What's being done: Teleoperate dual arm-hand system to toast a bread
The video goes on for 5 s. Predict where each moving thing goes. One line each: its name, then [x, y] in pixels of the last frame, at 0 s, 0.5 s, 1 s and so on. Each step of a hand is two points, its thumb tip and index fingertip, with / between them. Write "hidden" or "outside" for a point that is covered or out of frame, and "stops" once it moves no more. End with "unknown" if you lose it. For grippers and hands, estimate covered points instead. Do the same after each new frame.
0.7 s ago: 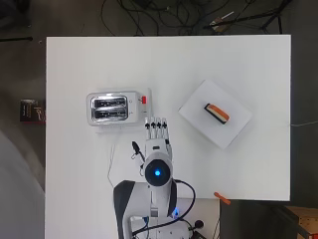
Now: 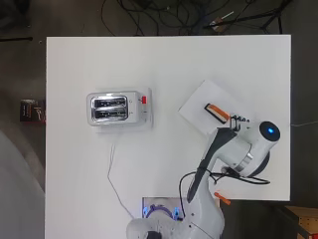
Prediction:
bread slice with orange crust: [217, 114] [217, 114] [217, 113] [203, 112] [113, 101] [104, 98] [109, 99] [111, 103] stops
white five-fingered robot hand: [219, 135]/[231, 117] [219, 129]/[230, 105] [219, 123]/[226, 102] [205, 118]/[207, 107] [117, 105]/[114, 95] [107, 104]/[105, 89] [114, 103]/[114, 75] [137, 96]/[146, 71] [149, 98]/[161, 77] [144, 98]/[157, 79] [146, 98]/[160, 81]

